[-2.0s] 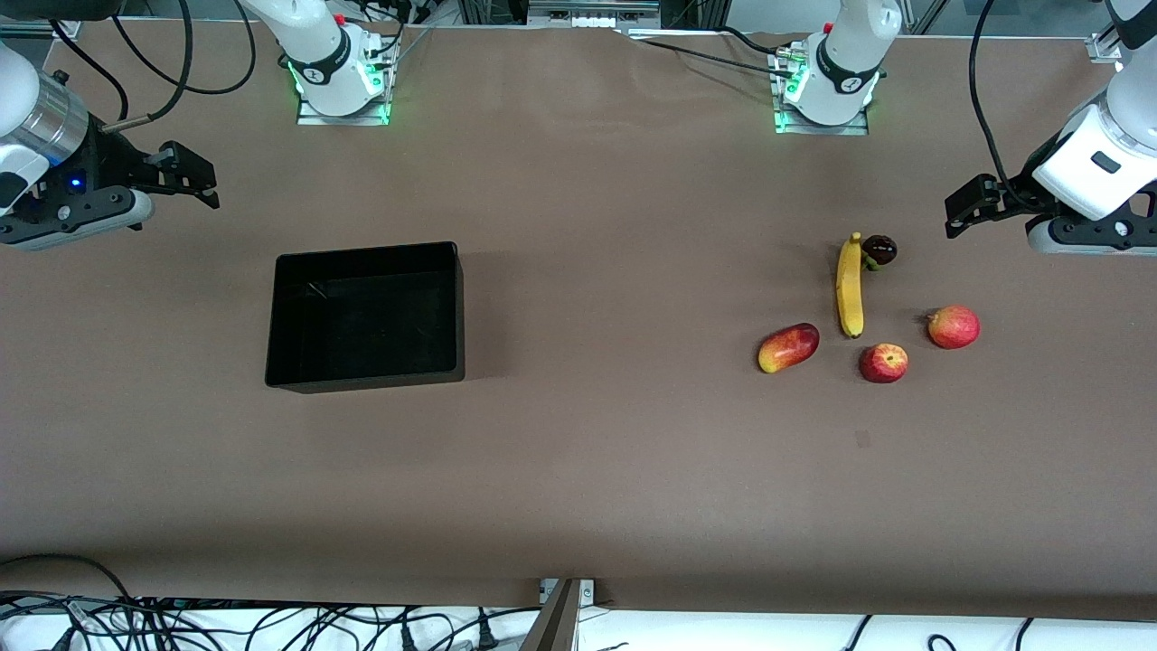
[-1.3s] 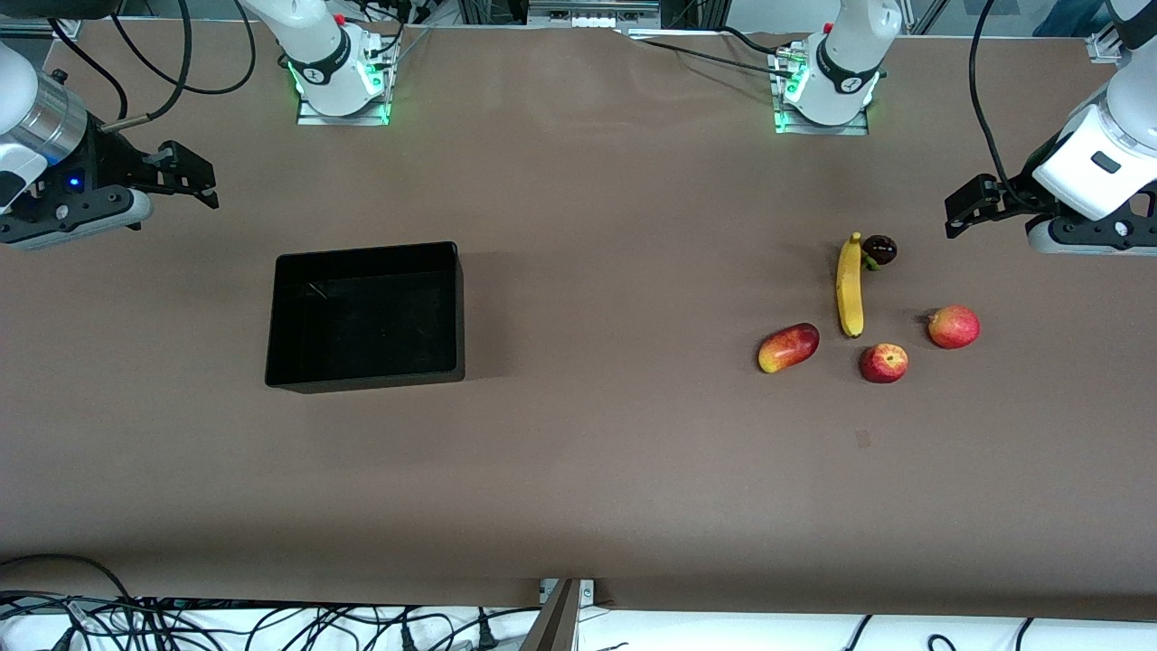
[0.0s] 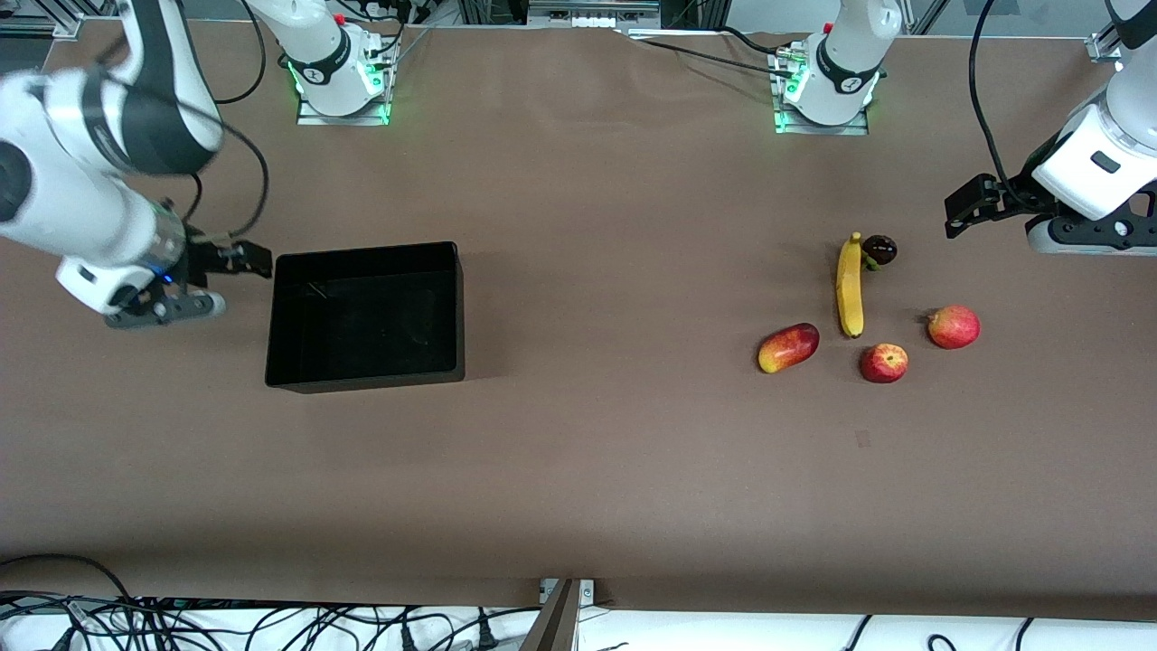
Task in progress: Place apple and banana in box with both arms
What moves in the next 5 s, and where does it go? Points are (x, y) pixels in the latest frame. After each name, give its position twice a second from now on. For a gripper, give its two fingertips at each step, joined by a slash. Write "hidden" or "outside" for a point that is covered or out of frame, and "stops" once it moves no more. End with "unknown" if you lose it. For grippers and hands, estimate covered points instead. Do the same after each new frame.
black box: (367, 316) (367, 316) (367, 316) (366, 316) (365, 322) (421, 331) (544, 337) (643, 306) (665, 297) stops
robot's left gripper: (950, 232)/(1023, 233) (950, 232)/(1023, 233) (950, 232)/(1023, 233) (950, 232)/(1023, 233) (950, 232)/(1023, 233) (950, 232)/(1023, 233) (950, 232)/(1023, 233) (944, 227)/(1016, 228) (917, 287)/(978, 286) (878, 350)/(932, 354) (859, 358)/(907, 363)
robot's right gripper: (209, 283)/(268, 273) (250, 308)/(301, 303) (258, 305)/(306, 301) (269, 309)/(297, 308) (282, 311)/(284, 311) (316, 321)/(318, 321) (464, 309)/(466, 309) (551, 288)/(553, 288) (574, 281)/(576, 281) (560, 297)/(580, 296) (422, 295)/(481, 298)

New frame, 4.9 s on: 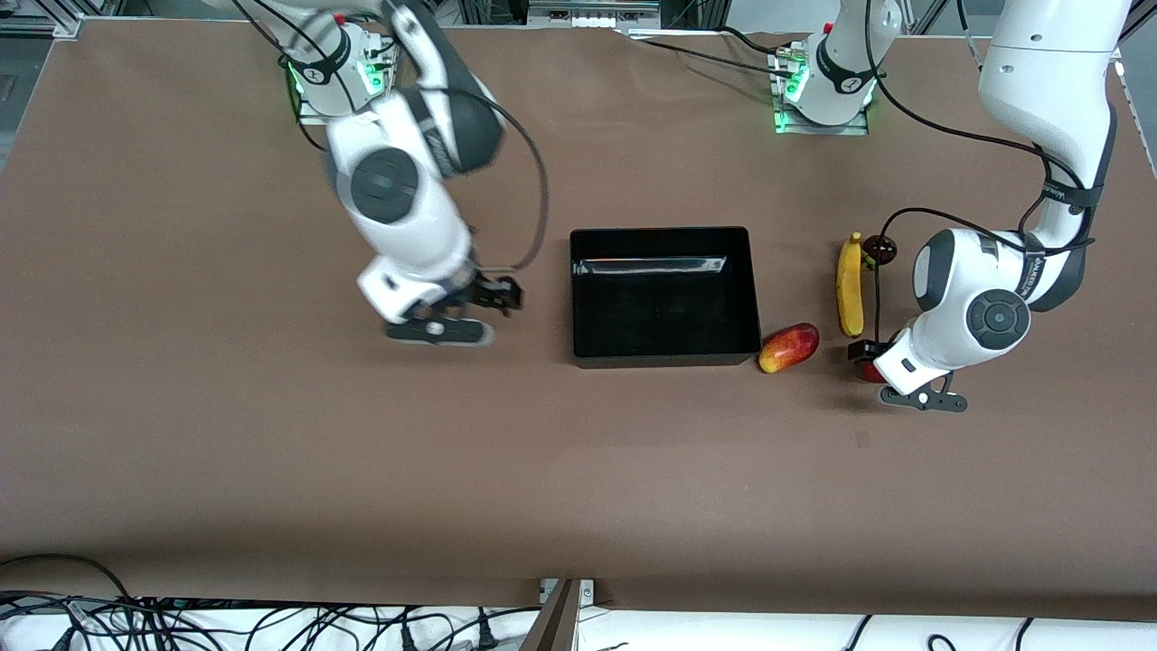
red apple: (882, 363) (881, 363) (861, 351) (779, 306) (749, 297) (720, 288) (701, 282) stops
robot's left gripper: (858, 359)/(908, 364) (868, 360)/(903, 365) (852, 346)/(889, 353) (753, 301)/(789, 305) (704, 287)/(738, 290) (683, 284)/(715, 287) (683, 285)/(716, 288) (694, 280)/(743, 285) (830, 300)/(887, 304) (844, 305)/(893, 312) (821, 285)/(866, 294)
robot's right gripper: (449, 306)/(506, 308) (301, 227)/(367, 226) (211, 205)/(279, 199) (155, 209)/(224, 202) stops

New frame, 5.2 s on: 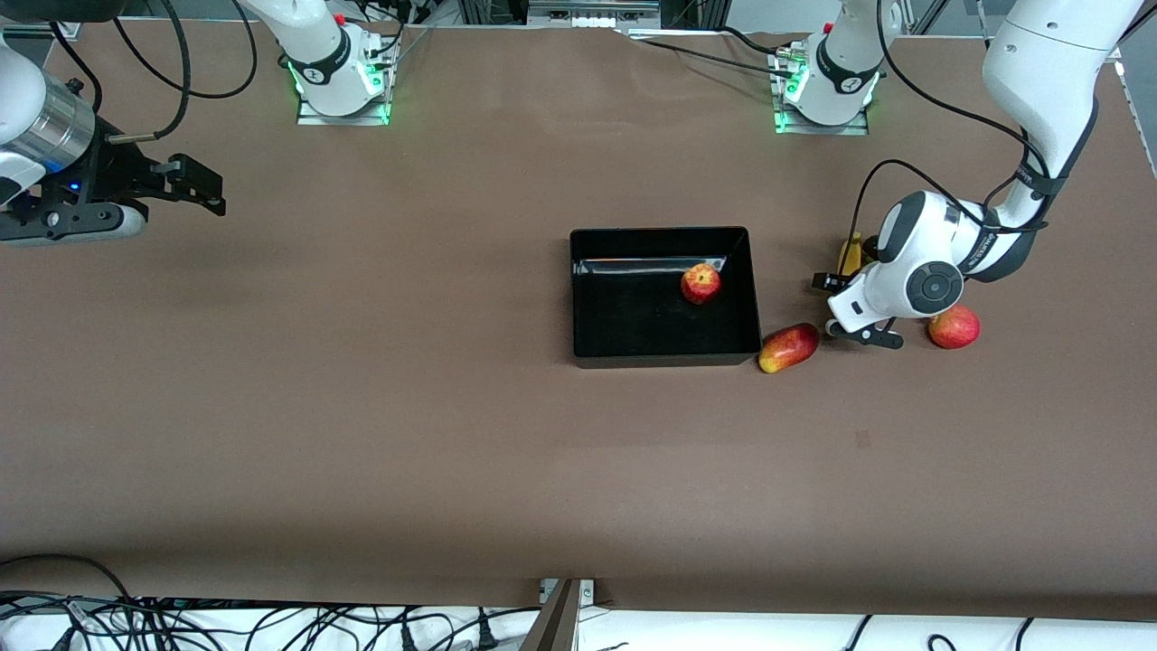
yellow banana: (850, 286) (809, 272) (769, 259) (725, 247) (644, 274) (624, 295) (626, 300) stops
robot's left gripper: (823, 283)/(866, 292) (838, 283)/(858, 288) (832, 265)/(854, 270) (706, 253)/(729, 257) (633, 280)/(654, 282) (618, 286)/(654, 288) (663, 305)/(715, 304) (779, 316)/(843, 319) (923, 276)/(1000, 273) (958, 234)/(1033, 233) (960, 236)/(1033, 234)

